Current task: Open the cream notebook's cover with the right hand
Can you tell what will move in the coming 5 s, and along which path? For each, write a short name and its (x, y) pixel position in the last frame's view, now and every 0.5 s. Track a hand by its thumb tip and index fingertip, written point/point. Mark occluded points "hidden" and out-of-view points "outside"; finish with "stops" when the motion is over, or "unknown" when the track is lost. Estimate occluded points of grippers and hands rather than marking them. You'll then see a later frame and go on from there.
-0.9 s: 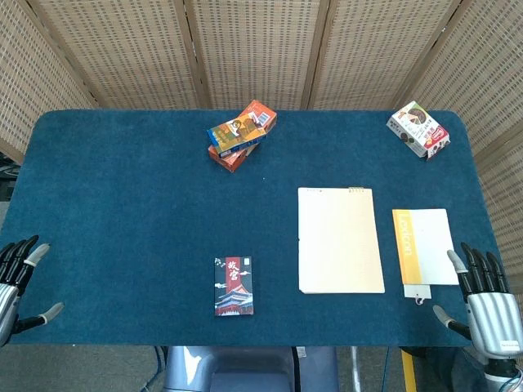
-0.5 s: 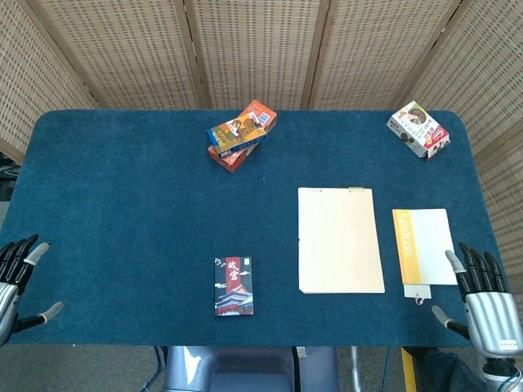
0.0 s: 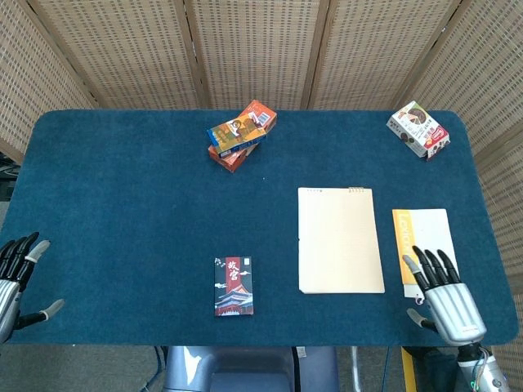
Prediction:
cream notebook: (339, 240) (339, 240) (339, 240) (339, 240) (339, 240) (339, 240) (337, 237) (335, 232) (331, 223) stops
right robot hand: (409, 310)/(404, 256) (378, 305)/(361, 260) (373, 297)/(351, 258) (365, 295)/(343, 260) (360, 293)/(338, 262) (357, 290)/(335, 261) (354, 285)/(333, 256) (350, 279)/(330, 252) (346, 270)/(328, 243) (344, 259)/(328, 234) (343, 253)/(330, 231)

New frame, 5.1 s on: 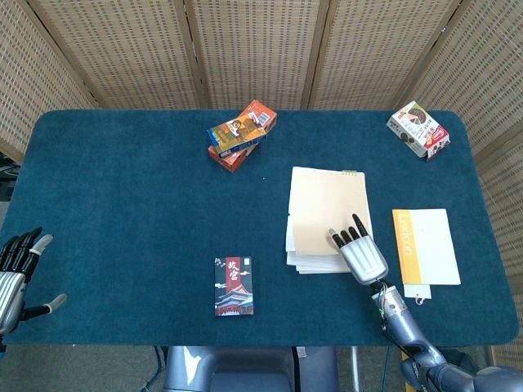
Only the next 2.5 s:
cream notebook: (329, 221) (329, 225) (322, 253) (315, 289) (312, 289) (313, 267)
right robot hand: (342, 252)/(331, 230) (342, 249)/(336, 237) (338, 273)/(330, 265) (338, 311)/(329, 307) (335, 253)/(326, 242) (338, 200)/(327, 177)

